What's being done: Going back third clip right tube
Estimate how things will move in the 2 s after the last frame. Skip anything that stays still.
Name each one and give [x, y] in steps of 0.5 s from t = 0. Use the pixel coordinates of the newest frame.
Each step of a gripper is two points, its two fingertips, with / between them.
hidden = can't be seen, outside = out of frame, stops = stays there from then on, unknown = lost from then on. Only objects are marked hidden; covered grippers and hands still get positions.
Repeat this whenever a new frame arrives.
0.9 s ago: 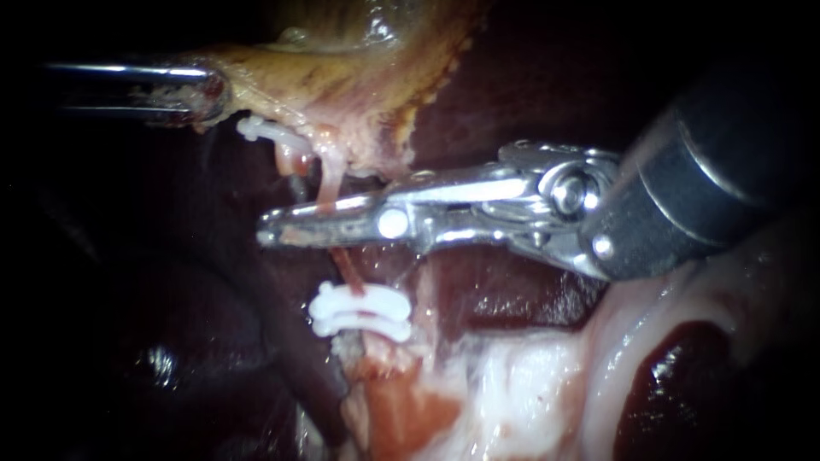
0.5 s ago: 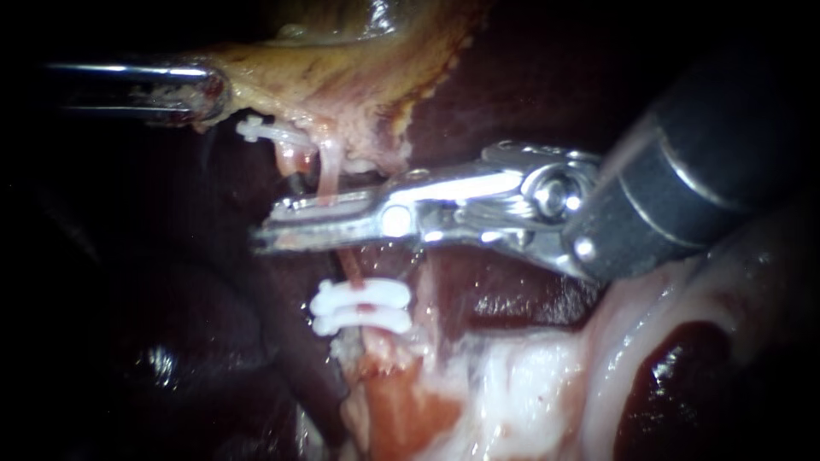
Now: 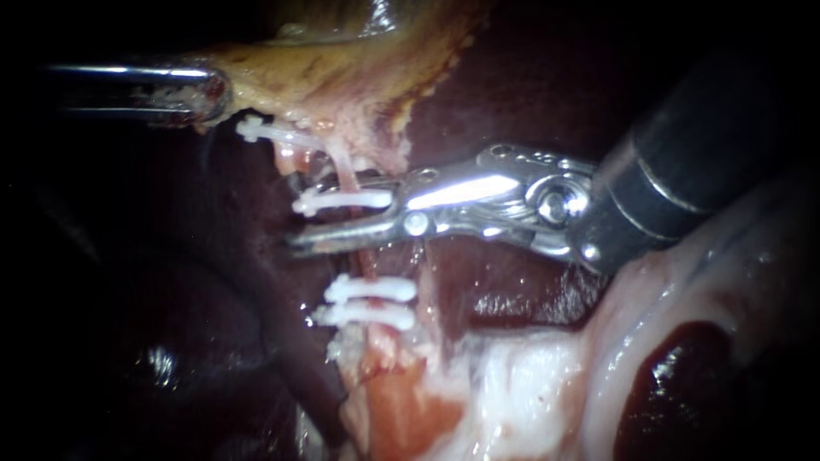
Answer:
white surgical clip: [342, 200] [345, 200] [349, 200] [366, 205] [393, 214]
yellow-green gallbladder: [354, 72] [354, 72] [357, 72] [373, 75] [392, 78]
thin pink tissue tube: [360, 238] [361, 238] [364, 239] [377, 245] [400, 256]
white surgical clip: [370, 288] [372, 288] [373, 289] [384, 296] [401, 306]
white surgical clip: [368, 314] [369, 314] [370, 315] [378, 321] [392, 333]
white surgical clip: [281, 134] [282, 136] [286, 138] [306, 150] [342, 175]
left gripper: [227, 87]/[223, 105] [228, 91]/[224, 109] [233, 93]/[229, 111] [263, 106]/[259, 125] [314, 138]/[310, 156]
right gripper: [311, 183]/[287, 246] [374, 184]/[359, 271] [465, 214]/[471, 305] [485, 209]/[491, 302] [491, 211]/[498, 303]

